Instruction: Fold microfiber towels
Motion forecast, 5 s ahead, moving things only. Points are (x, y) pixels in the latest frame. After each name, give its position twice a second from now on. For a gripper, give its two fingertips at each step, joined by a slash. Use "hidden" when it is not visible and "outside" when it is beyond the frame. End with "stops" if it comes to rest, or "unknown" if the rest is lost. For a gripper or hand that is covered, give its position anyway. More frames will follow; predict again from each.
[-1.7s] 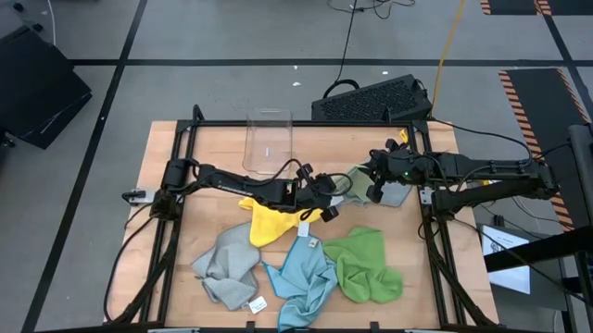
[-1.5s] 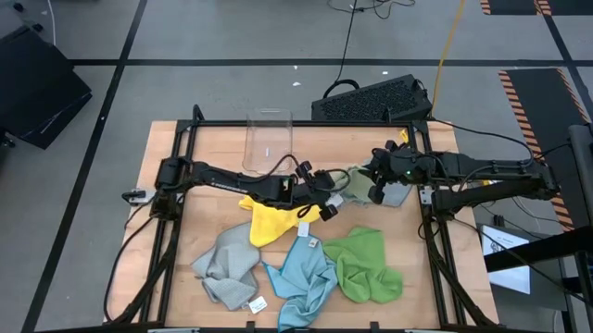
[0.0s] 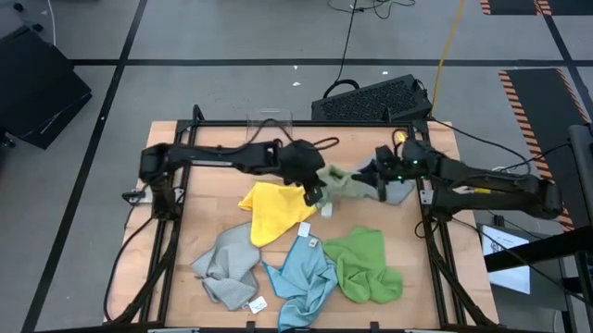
pale green microfiber towel: (339, 185) (342, 218) (339, 194) (337, 184) (337, 189) (337, 194) (337, 198) stops
robot's left gripper: (326, 186)/(326, 186) (328, 192)/(328, 193) (323, 174)/(323, 175) (327, 179)/(328, 180) (323, 147)/(323, 147) (325, 182)/(325, 182) (328, 226)/(328, 227) (324, 210)/(325, 211) (320, 209)/(321, 210) (317, 202)/(318, 203) (310, 197)/(316, 207)
robot's right gripper: (351, 177)/(351, 177) (357, 193)/(357, 193) (350, 172)/(350, 171) (354, 174)/(354, 174) (356, 139)/(357, 138) (352, 175)/(352, 175) (360, 210)/(360, 210) (356, 197)/(356, 197) (352, 190)/(352, 190) (348, 187)/(349, 184) (348, 182)/(352, 178)

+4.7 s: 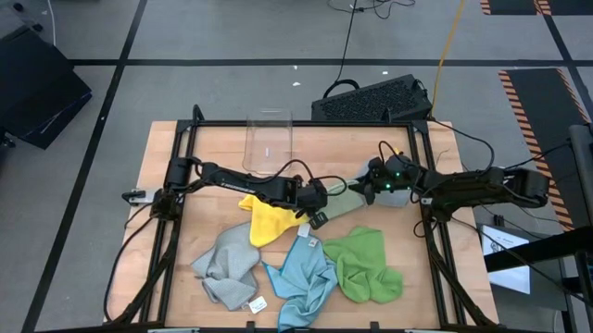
robot's left gripper: (317, 200)/(319, 204) (302, 189)/(309, 201) (318, 180)/(323, 186) (330, 188)/(337, 199) (328, 185)/(334, 196) (352, 198)/(356, 209) (336, 191)/(342, 206) (335, 195)/(342, 210) (320, 174)/(330, 189) stops
robot's right gripper: (347, 186)/(350, 182) (349, 180)/(352, 176) (358, 182)/(362, 180) (355, 188)/(362, 187) (347, 193)/(358, 192) (349, 181)/(360, 182) (357, 184)/(366, 181) (361, 205)/(359, 186) (348, 219)/(343, 198) (331, 217)/(327, 200) (327, 209)/(326, 206)

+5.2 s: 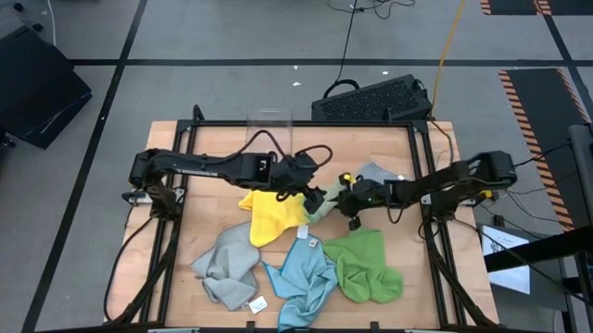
pale green microfiber towel: (327, 200) (332, 190) (339, 194) (344, 196) (344, 194) (341, 190) (328, 175) (304, 156) (281, 136) (267, 126) (268, 130)
robot's left gripper: (313, 176)/(325, 192) (309, 179)/(320, 197) (330, 157)/(339, 180) (341, 169)/(344, 187) (341, 178)/(342, 187) (339, 184)/(339, 185) (314, 158)/(315, 158) (274, 113)/(274, 113) (258, 103)/(259, 104) (265, 117)/(266, 118) (278, 122)/(279, 122)
robot's right gripper: (327, 203)/(327, 202) (338, 185)/(338, 184) (340, 186)/(340, 186) (340, 186)/(340, 186) (340, 182)/(340, 181) (342, 184)/(341, 182) (356, 158)/(355, 155) (361, 151)/(359, 148) (357, 147)/(358, 145) (356, 133)/(360, 133) (357, 131)/(361, 131)

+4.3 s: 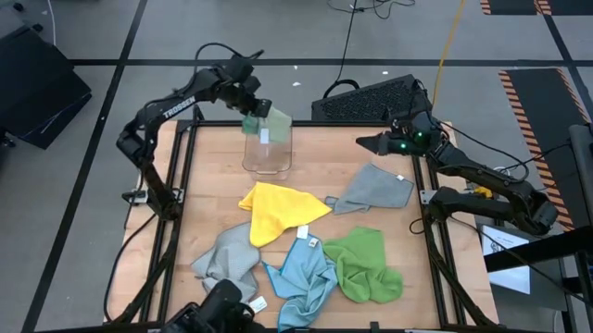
pale green microfiber towel: (267, 124) (268, 129) (269, 133) (269, 136) stops
robot's left gripper: (264, 116)/(266, 116) (275, 118)/(276, 119) (275, 125)/(276, 126) (260, 121)/(270, 127) (254, 112)/(261, 117) (274, 129)/(275, 129) (269, 132)/(269, 133) (255, 122)/(255, 122) (257, 130)/(257, 130) (256, 119)/(256, 119) (269, 127)/(269, 127)

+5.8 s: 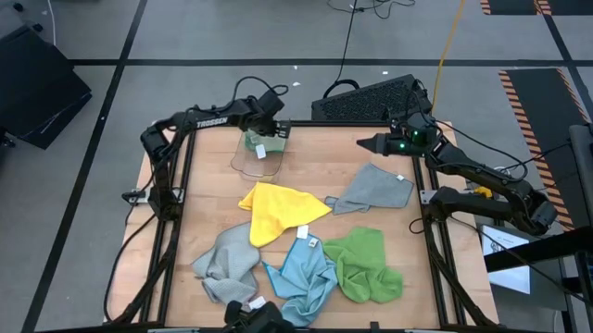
robot's left gripper: (272, 131)/(272, 131) (270, 133)/(270, 133) (272, 131)/(272, 131) (266, 141)/(266, 142) (269, 142)/(269, 142) (268, 146)/(269, 146) (278, 142)/(278, 142) (280, 146)/(280, 146) (281, 131)/(281, 131) (276, 132)/(276, 132) (263, 135)/(263, 135)
robot's right gripper: (356, 141)/(360, 143) (355, 143)/(359, 144) (353, 150)/(357, 152) (351, 152)/(356, 153) (350, 155)/(355, 156) (351, 156)/(354, 157) (350, 158)/(354, 158) (349, 162)/(353, 162) stops

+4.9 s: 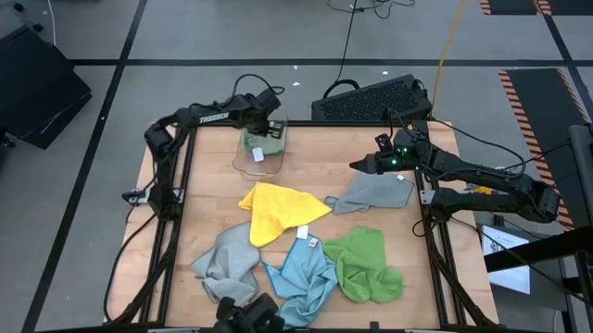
robot's left gripper: (263, 133)/(263, 133) (260, 136)/(261, 136) (258, 119)/(258, 119) (264, 133)/(265, 133) (263, 167)/(264, 167) (247, 210)/(248, 211) (248, 217)/(251, 224) (263, 230)/(265, 238) (276, 243)/(279, 251) (275, 250)/(277, 259) (279, 267)/(279, 283)
robot's right gripper: (349, 165)/(353, 165) (349, 165)/(353, 165) (349, 165)/(353, 165) (349, 166)/(353, 165) (348, 172)/(352, 170) (346, 184)/(350, 181) (349, 194)/(353, 190) (354, 209)/(357, 203) (368, 220)/(369, 213) stops

